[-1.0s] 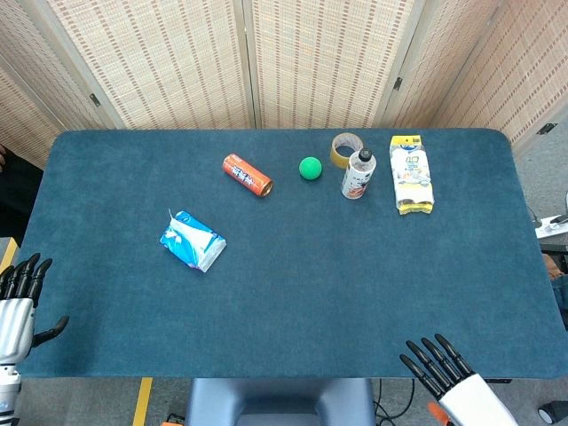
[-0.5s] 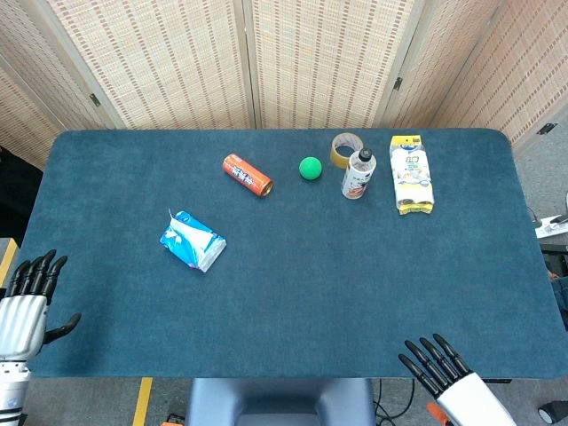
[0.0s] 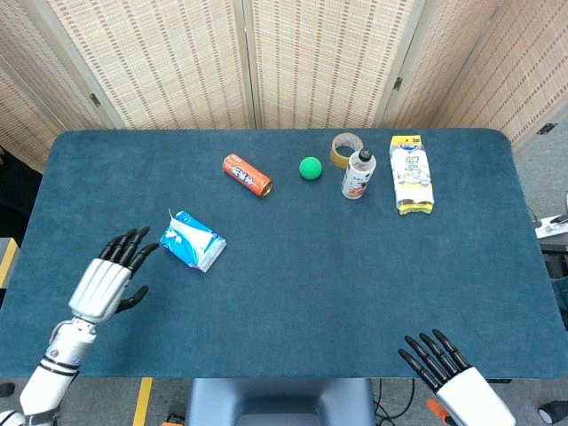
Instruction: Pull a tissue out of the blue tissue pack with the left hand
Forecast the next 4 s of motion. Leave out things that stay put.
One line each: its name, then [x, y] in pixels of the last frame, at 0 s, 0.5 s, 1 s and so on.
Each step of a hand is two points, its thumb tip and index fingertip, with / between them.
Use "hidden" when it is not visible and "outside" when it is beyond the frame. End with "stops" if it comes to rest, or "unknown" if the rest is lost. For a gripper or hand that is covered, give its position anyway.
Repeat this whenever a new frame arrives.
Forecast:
white tissue: [186, 231] [186, 231] [186, 231] [186, 231] [183, 230] [174, 221] [144, 211] [102, 233] [85, 259]
left robot hand: [146, 288]/[158, 245] [194, 267]/[217, 233] [196, 243]/[214, 215] [187, 234]/[199, 217] [178, 225]/[185, 214] [164, 208]/[168, 198] [116, 187]/[119, 177] [69, 222]/[71, 213] [59, 259]/[61, 249]

